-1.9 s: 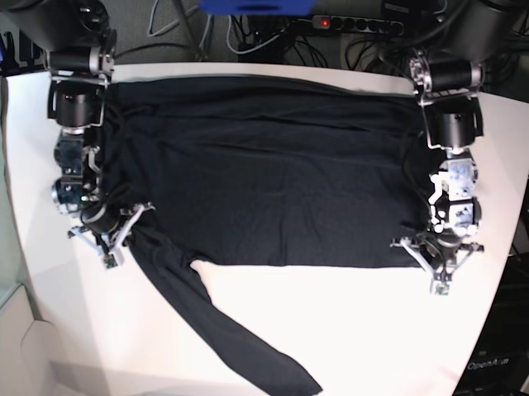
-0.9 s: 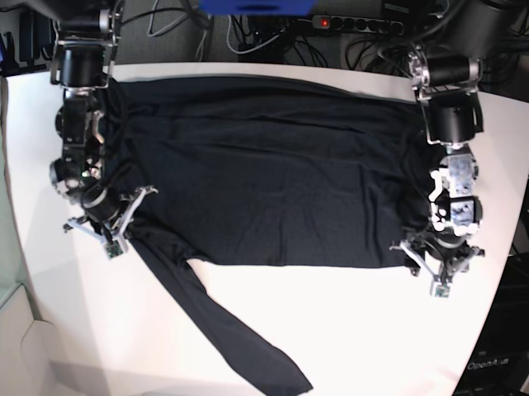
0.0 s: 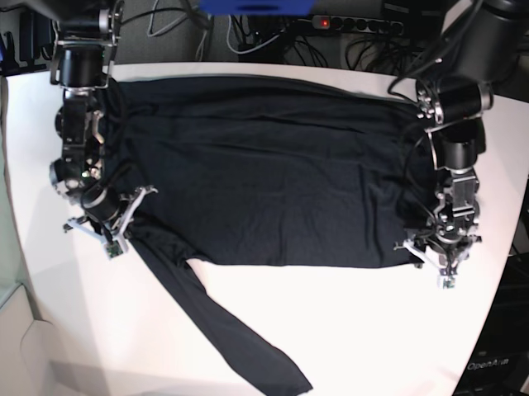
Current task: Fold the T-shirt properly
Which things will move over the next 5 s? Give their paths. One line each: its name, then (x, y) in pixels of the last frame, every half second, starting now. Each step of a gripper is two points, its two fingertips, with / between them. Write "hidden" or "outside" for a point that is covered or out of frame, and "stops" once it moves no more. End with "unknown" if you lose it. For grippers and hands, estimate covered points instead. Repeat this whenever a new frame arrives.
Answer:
black long-sleeved T-shirt: (259, 189) (259, 189) (258, 189) (257, 187) (257, 182) (253, 166) (245, 159) (240, 155) (237, 152) stops
robot's left gripper: (437, 264)/(415, 265) (428, 258)/(407, 259) (405, 255)/(401, 256) (403, 256)/(402, 256) (410, 237)/(408, 237) (438, 232)/(436, 232) (443, 194)/(441, 193) (443, 182)/(441, 182) (442, 174)/(441, 173) (442, 167)/(439, 166) (443, 167)/(426, 161)
robot's right gripper: (134, 234)/(132, 235) (135, 234)/(132, 235) (135, 234)/(133, 235) (134, 239)/(132, 240) (134, 238)/(132, 239) (116, 207)/(114, 209) (97, 171)/(95, 172) (104, 145)/(102, 146) (90, 129)/(87, 129) (90, 128)/(80, 131) (105, 206)/(83, 215)

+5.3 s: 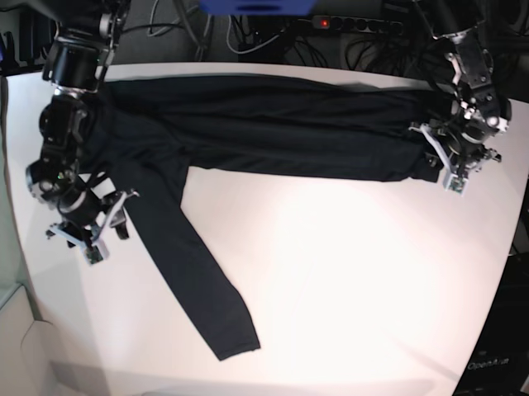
black long-sleeved T-shirt: (236, 150) (236, 150) (236, 150) (236, 150) (236, 150) (236, 150) (237, 150) (237, 150) (241, 148) (246, 144) (246, 144)
robot's left gripper: (445, 166)/(428, 160) (444, 166)/(427, 160) (448, 167)/(430, 160) (449, 170)/(432, 163) (449, 170)/(432, 163) (449, 170)/(432, 163) (450, 169)/(432, 162) (452, 177)/(435, 170) (456, 204)/(438, 197) (484, 179)/(466, 174) (480, 172)/(461, 167)
robot's right gripper: (127, 237)/(106, 246) (160, 259)/(141, 264) (179, 256)/(161, 260) (170, 259)/(152, 263) (170, 264)/(153, 268) (171, 256)/(153, 260) (167, 253)/(159, 255) (185, 247)/(183, 248) (178, 257)/(175, 259) (220, 213)/(218, 214) (230, 200)/(225, 204)

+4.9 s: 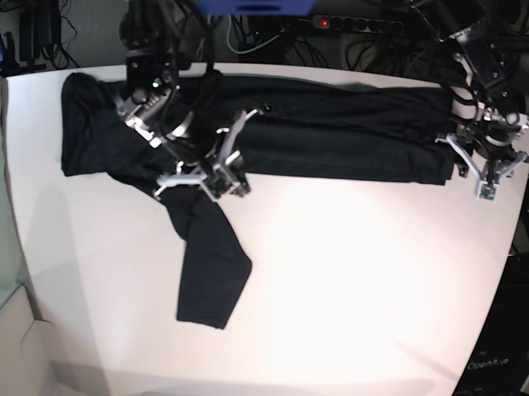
black long-sleeved T-shirt: (246, 144) (246, 144) (246, 144) (246, 144) (246, 144) (246, 143) (247, 142) (251, 136) (254, 134) stops
robot's right gripper: (252, 187)/(250, 189) (214, 201)/(195, 213) (223, 200)/(206, 210) (206, 203)/(188, 211) (208, 194)/(190, 202) (212, 196)/(201, 201) (208, 220)/(207, 221) (271, 153)/(269, 154) (320, 122)/(318, 123) (324, 121)/(323, 122) (329, 97)/(309, 116)

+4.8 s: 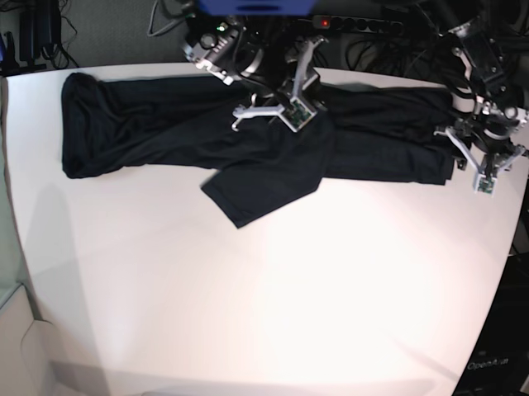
robot's left gripper: (479, 170)/(460, 165) (484, 191)/(465, 186) (353, 280)/(333, 267) (219, 221)/(205, 204) (228, 192)/(214, 177) (217, 192)/(202, 177) (216, 187)/(201, 173) (224, 189)/(223, 188) (320, 199)/(318, 199) (405, 155)/(404, 155) (428, 121)/(427, 121)
robot's right gripper: (328, 105)/(314, 118) (287, 102)/(264, 123) (126, 144)/(99, 157) (51, 149)/(24, 155) (55, 148)/(28, 153) (55, 148)/(28, 154) (55, 147)/(28, 153) (61, 150)/(34, 156) (72, 152)/(45, 160) (86, 152)/(58, 160) (86, 152)/(58, 160)

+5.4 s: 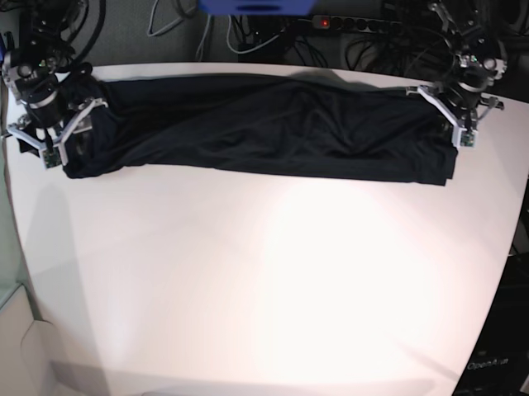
black long-sleeved T-shirt: (256, 128) (257, 128) (257, 128) (257, 129) (257, 129) (257, 129) (257, 129) (256, 129) (251, 131) (250, 133) (244, 134)
robot's left gripper: (439, 126)/(437, 126) (447, 132)/(446, 132) (448, 134)/(446, 134) (453, 135)/(441, 135) (462, 140)/(450, 140) (472, 151)/(458, 151) (478, 143)/(442, 145) (465, 144)/(431, 146) (421, 161)/(404, 160) (422, 161)/(418, 161) (427, 196)/(421, 195)
robot's right gripper: (86, 152)/(58, 160) (86, 152)/(58, 160) (85, 154)/(57, 162) (96, 152)/(61, 161) (99, 145)/(74, 151) stops

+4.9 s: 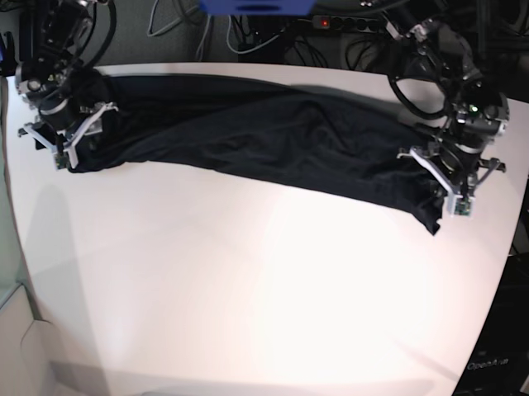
black long-sleeved T-shirt: (250, 135) (222, 131) (203, 128) (197, 126) (197, 126) (197, 126) (197, 126) (197, 126) (195, 126) (186, 123) (183, 123)
robot's left gripper: (438, 190)/(433, 189) (332, 174)/(327, 171) (227, 144)/(223, 139) (195, 127)/(192, 122) (196, 131)/(189, 118) (205, 142)/(190, 116) (207, 106)/(205, 103) (202, 106)/(201, 103) (292, 160)/(290, 158) (275, 160)/(273, 158) (299, 161)/(298, 159)
robot's right gripper: (99, 148)/(74, 154) (98, 148)/(73, 153) (99, 147)/(74, 153) (98, 147)/(74, 153) (98, 147)/(74, 153) (98, 146)/(73, 152) (98, 148)/(73, 153) (97, 149)/(73, 155) (97, 154)/(72, 159) (71, 161)/(46, 164) (68, 150)/(36, 153)

